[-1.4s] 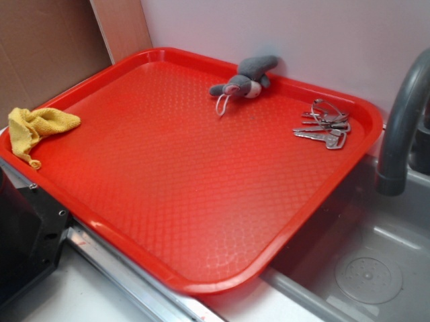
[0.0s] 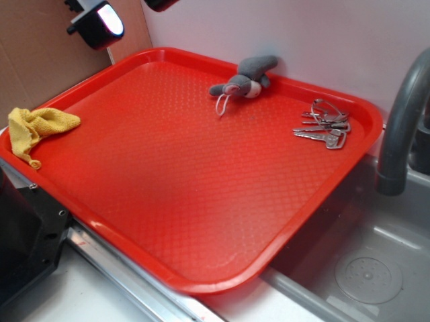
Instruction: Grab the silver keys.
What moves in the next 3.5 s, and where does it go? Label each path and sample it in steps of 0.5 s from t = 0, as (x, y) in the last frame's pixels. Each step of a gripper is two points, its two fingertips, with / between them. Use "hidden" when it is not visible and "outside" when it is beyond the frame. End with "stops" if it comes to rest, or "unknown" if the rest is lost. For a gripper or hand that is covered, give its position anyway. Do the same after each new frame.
silver keys: (327, 126) (327, 126) (327, 126) (327, 126) (327, 126) (321, 127) (295, 129) (255, 126)
robot's right gripper: (128, 36)/(176, 1) (171, 77)/(219, 51) (254, 103)/(307, 85) (279, 116)/(336, 107) (280, 114)/(335, 105) (294, 113)/(345, 106) (314, 117)/(337, 114) (257, 109)/(270, 111)

